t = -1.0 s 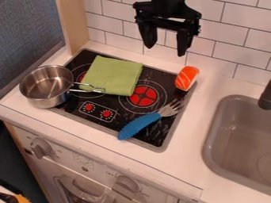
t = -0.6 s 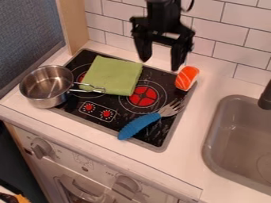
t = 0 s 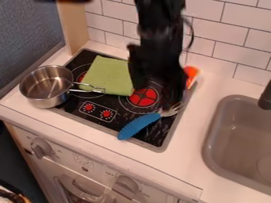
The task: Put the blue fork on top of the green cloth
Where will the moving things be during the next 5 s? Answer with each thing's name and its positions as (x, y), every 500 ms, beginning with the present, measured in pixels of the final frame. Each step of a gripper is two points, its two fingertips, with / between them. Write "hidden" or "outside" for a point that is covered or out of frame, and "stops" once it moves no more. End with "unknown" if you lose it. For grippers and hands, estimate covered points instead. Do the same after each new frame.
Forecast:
fork with blue handle: (150, 119) (150, 119) (150, 119) (145, 116) (141, 113) (154, 116) (161, 90) (158, 57) (140, 46) (129, 50) (124, 64)
black robot gripper: (138, 89)/(167, 108) (137, 111)/(159, 133) (126, 117)/(147, 135) (127, 117)/(144, 132) (127, 116)/(141, 128) (143, 119)/(159, 131) (151, 93)/(169, 100) (148, 64)/(167, 65) (132, 56)/(150, 55) (123, 61)/(139, 60) (118, 73)/(134, 72)

